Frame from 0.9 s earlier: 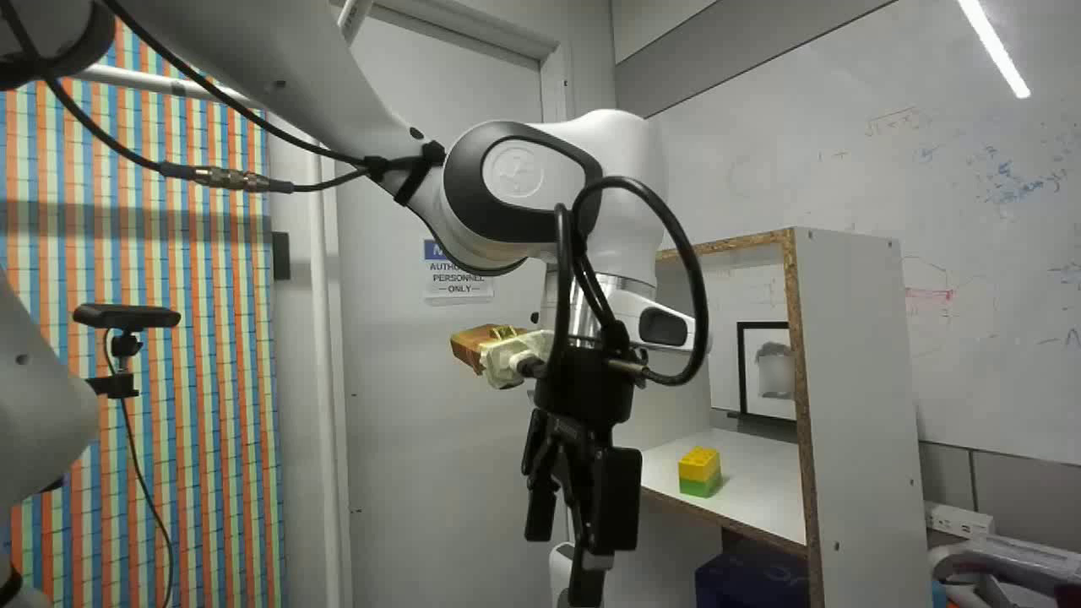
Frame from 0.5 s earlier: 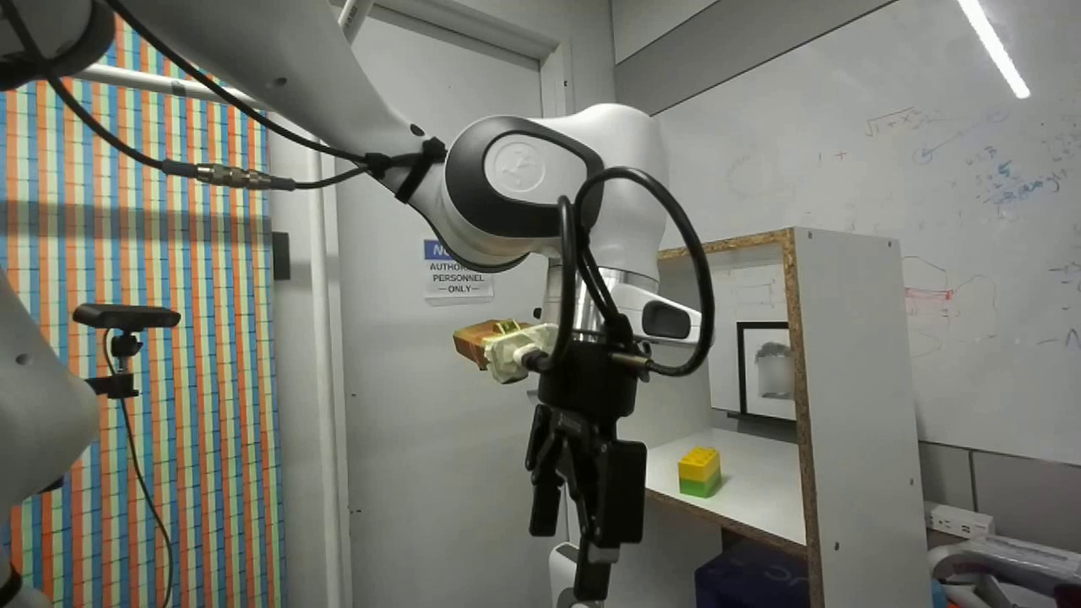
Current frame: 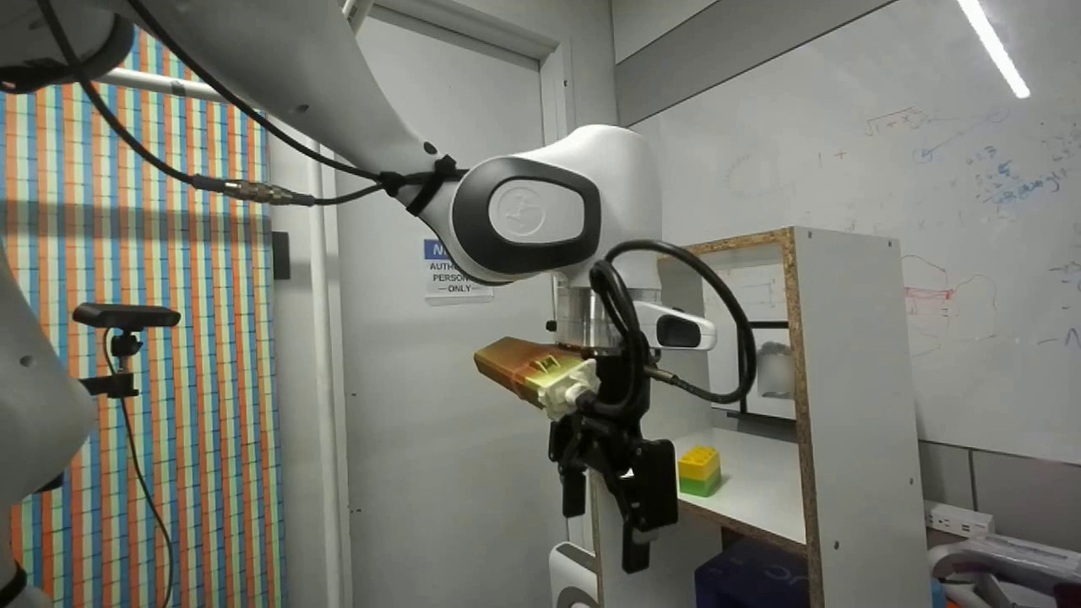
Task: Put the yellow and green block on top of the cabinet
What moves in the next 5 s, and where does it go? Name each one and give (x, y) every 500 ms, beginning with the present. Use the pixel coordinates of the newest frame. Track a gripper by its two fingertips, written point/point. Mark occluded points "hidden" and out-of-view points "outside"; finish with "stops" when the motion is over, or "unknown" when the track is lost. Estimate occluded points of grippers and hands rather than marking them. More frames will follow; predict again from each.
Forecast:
yellow and green block: (699, 471) (699, 471) (699, 471) (699, 471) (699, 471) (699, 471) (699, 471) hidden (664, 476) (650, 435) (627, 367)
gripper: (634, 570)/(575, 521) (658, 517)/(591, 487) (679, 495)/(610, 470) (685, 499)/(617, 473) (691, 509)/(622, 482) (696, 511)/(626, 483) (712, 503)/(644, 477) (704, 493)/(671, 480) (693, 492)/(666, 482) (631, 510)/(605, 501) (585, 439)/(558, 433)

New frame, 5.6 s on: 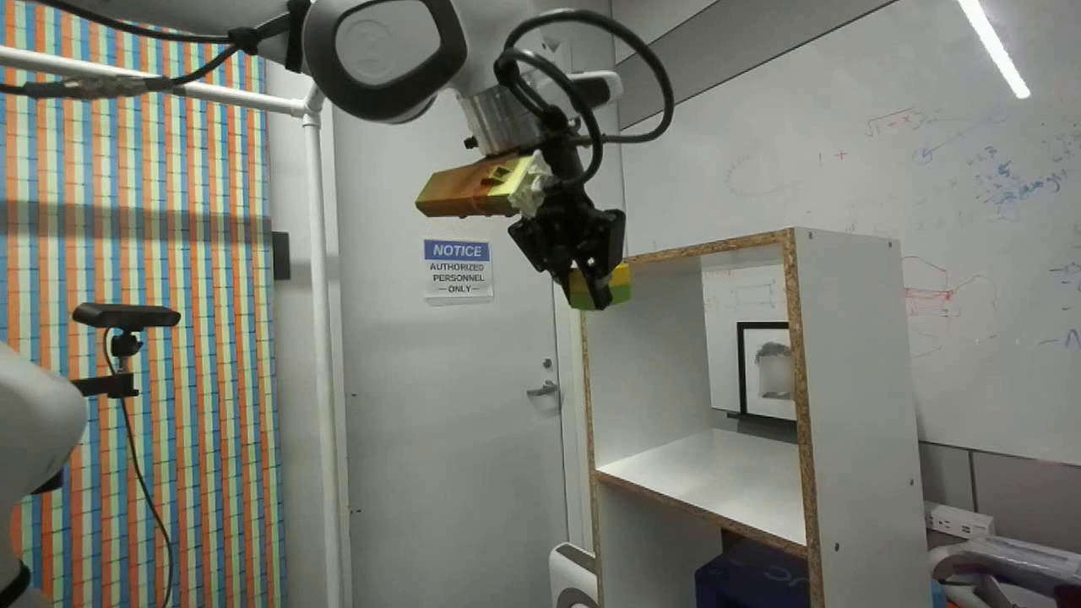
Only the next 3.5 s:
yellow and green block: (600, 285) (627, 261) (649, 240) (638, 243) (627, 236) (631, 234) (644, 236) (658, 238)
gripper: (605, 306)/(581, 303) (641, 263)/(619, 260) (655, 258)/(634, 255) (641, 262)/(620, 257) (627, 259)/(607, 255) (637, 235)/(617, 232) (667, 249)/(646, 245) (673, 240)/(630, 233)

